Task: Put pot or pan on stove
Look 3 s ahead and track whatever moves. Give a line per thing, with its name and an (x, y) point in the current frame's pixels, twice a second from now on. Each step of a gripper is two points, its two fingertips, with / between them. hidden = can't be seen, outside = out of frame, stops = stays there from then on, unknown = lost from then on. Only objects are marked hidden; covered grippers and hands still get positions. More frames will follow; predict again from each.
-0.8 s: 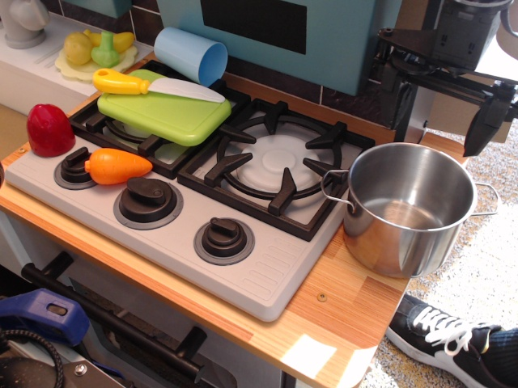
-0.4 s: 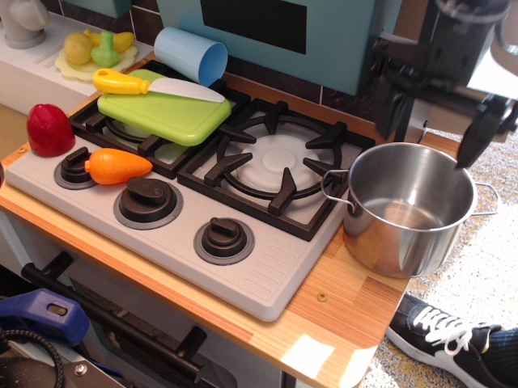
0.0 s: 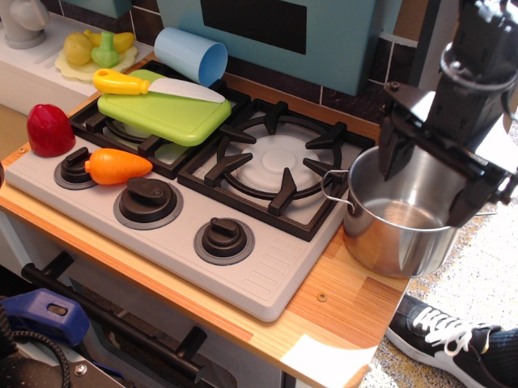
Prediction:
steel pot: (407, 209) (406, 211) (404, 213) (395, 212) (372, 181) (314, 125) (280, 91)
black robot gripper: (386, 179)/(448, 226) (378, 214)/(436, 261) (374, 235)/(423, 279) (403, 251)/(425, 269) (392, 230)/(400, 242) (322, 167)/(329, 181) (280, 129)/(286, 144)

